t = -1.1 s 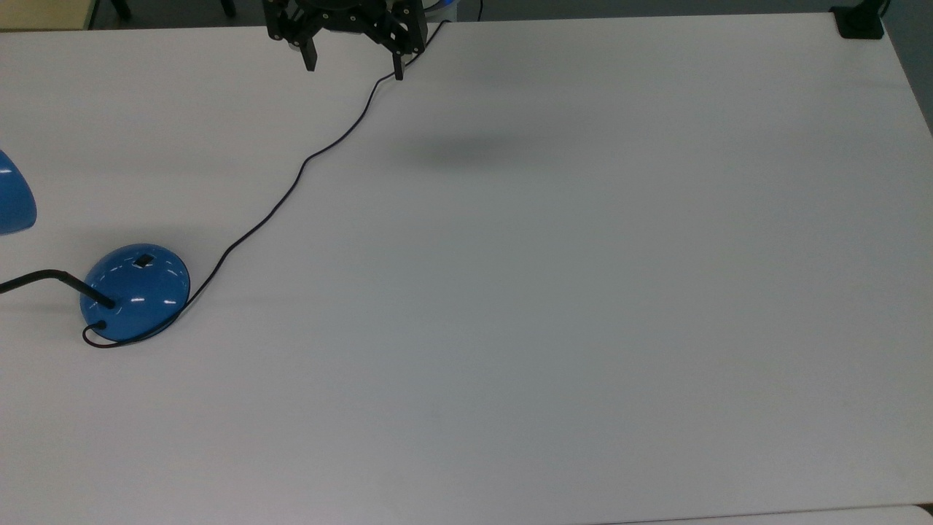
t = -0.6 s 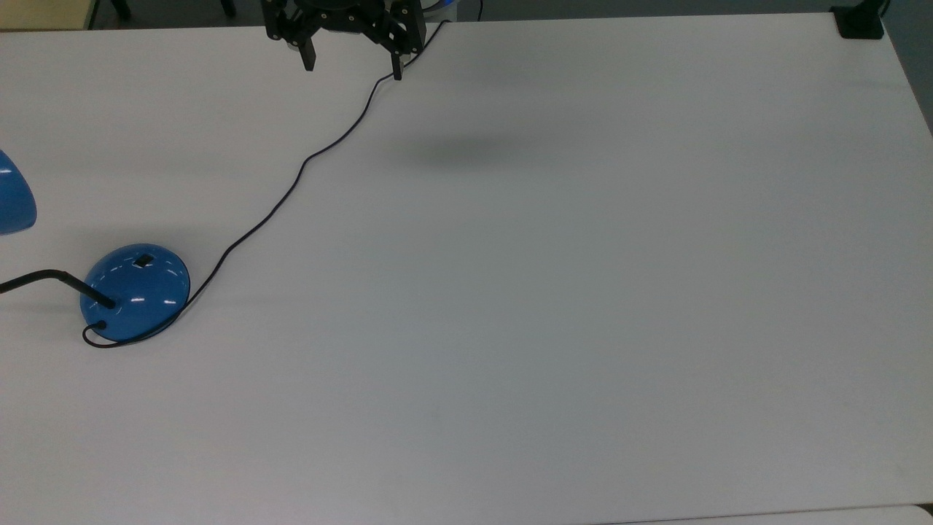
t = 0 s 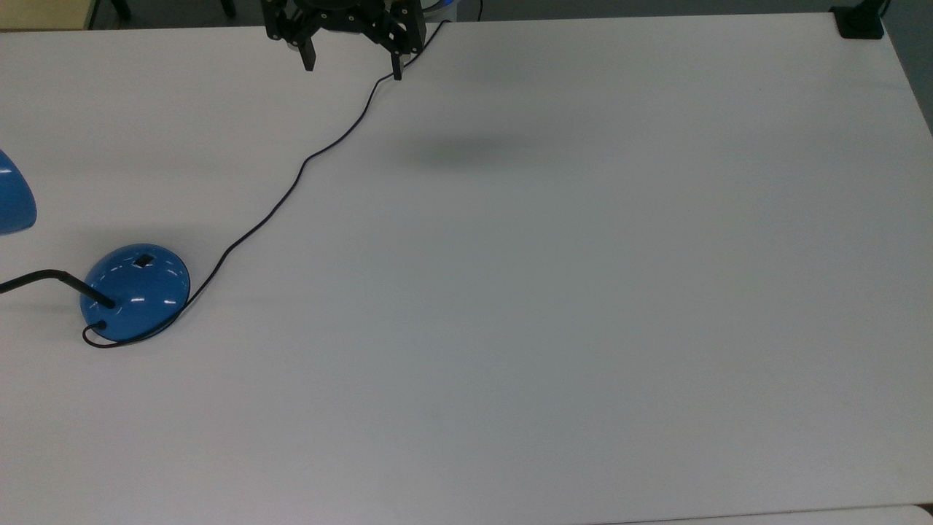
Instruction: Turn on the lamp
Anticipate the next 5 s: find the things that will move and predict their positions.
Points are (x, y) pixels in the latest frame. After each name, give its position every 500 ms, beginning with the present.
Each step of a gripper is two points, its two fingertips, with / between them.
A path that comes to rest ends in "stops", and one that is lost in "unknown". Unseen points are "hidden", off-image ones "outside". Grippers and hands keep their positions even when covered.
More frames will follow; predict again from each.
gripper: (314, 64)/(394, 71) (317, 65)/(393, 72) (346, 76)/(365, 77) (355, 76)/(356, 76) (352, 77)/(352, 77) (309, 78)/(310, 79) (260, 85)/(261, 85) (224, 90)/(225, 91) (206, 124)/(206, 125) (167, 181)/(167, 181) (144, 220)/(144, 220)

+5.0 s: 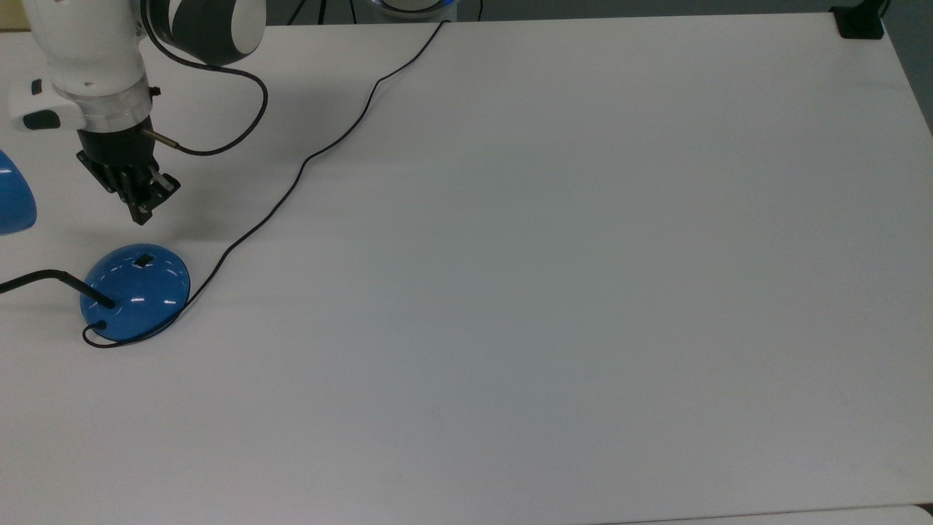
gripper: (144, 220)/(144, 220) (145, 242)/(146, 242) (143, 255)/(144, 255) (136, 258)/(136, 258) (137, 262)/(137, 262) (136, 265)/(136, 265) (151, 243)/(151, 243) (258, 168)/(260, 169) (359, 87)/(363, 87) (360, 65)/(397, 66) (336, 57)/(418, 61)

